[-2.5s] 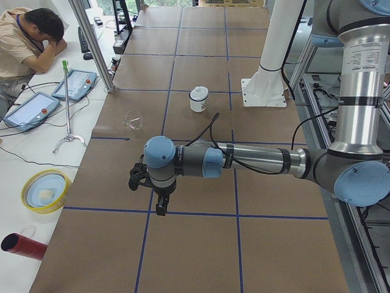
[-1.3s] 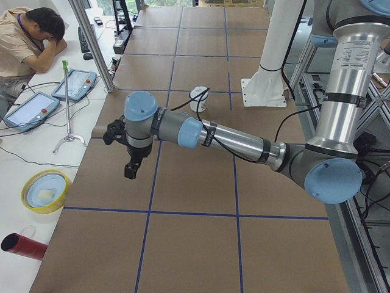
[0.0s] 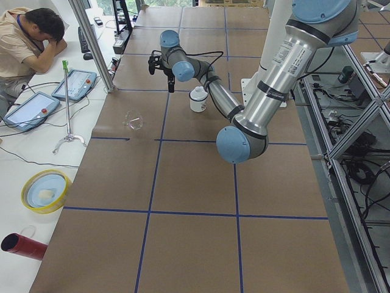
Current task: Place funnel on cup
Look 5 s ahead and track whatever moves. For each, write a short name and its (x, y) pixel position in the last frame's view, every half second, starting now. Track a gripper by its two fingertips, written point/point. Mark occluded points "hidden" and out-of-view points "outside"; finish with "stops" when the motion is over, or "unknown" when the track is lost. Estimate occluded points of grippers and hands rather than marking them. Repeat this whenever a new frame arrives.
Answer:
white round cup lid: (199, 93) (199, 93) (199, 93) (199, 93) (199, 93) (199, 93) (199, 93) (195, 98) (191, 104) (187, 110) (188, 115)
robot's left gripper: (174, 92)/(175, 78) (188, 91)/(187, 80) (195, 94)/(194, 83) (197, 95)/(195, 86) (197, 94)/(196, 88) (197, 94)/(197, 88) (197, 93)/(197, 89) (195, 86)/(195, 82) (186, 85)/(186, 81) (184, 105)/(183, 100) (189, 118)/(188, 114)

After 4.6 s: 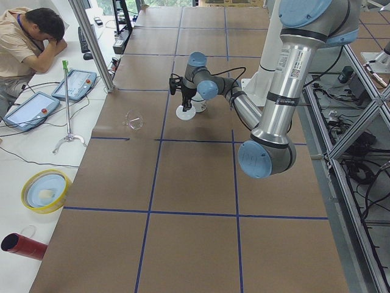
white round cup lid: (186, 112) (189, 116) (192, 120) (194, 122) (194, 122) (194, 122) (194, 122) hidden hidden hidden hidden
clear glass funnel: (133, 120) (133, 120) (133, 120) (133, 120) (133, 120) (133, 120) (133, 120) (133, 120) (133, 120) (133, 120) (136, 101)
robot's left gripper: (184, 110)/(183, 105) (191, 120)/(190, 116) (193, 122)/(193, 117) (194, 120)/(192, 110) (186, 111)/(183, 98) (169, 105)/(162, 91) (150, 113)/(140, 101) (138, 120)/(127, 109) (132, 119)/(122, 109) (127, 115)/(125, 114) (125, 99)/(124, 99)

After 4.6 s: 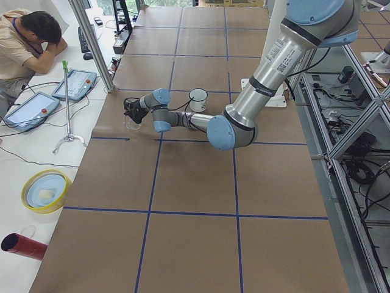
clear glass funnel: (133, 120) (137, 93) (152, 77) (174, 69) (195, 62) (199, 76) (201, 86) (199, 91) (198, 95) stops
robot's left gripper: (126, 114)/(126, 113) (126, 90)/(125, 90) (144, 60)/(143, 60) (167, 42)/(166, 42) (190, 57)/(189, 57) (196, 76)/(195, 76) (197, 82)/(196, 82) (194, 88)/(194, 88) (194, 89)/(194, 89) (194, 91)/(190, 86) (191, 92)/(187, 83)

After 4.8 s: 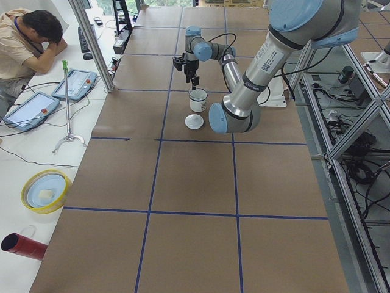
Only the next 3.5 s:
robot's left gripper: (194, 91)/(189, 83) (182, 99)/(181, 89) (165, 140)/(171, 127) (169, 207)/(178, 187) (184, 230)/(187, 207) (186, 227)/(188, 204) (182, 227)/(185, 203) (179, 222)/(183, 199)

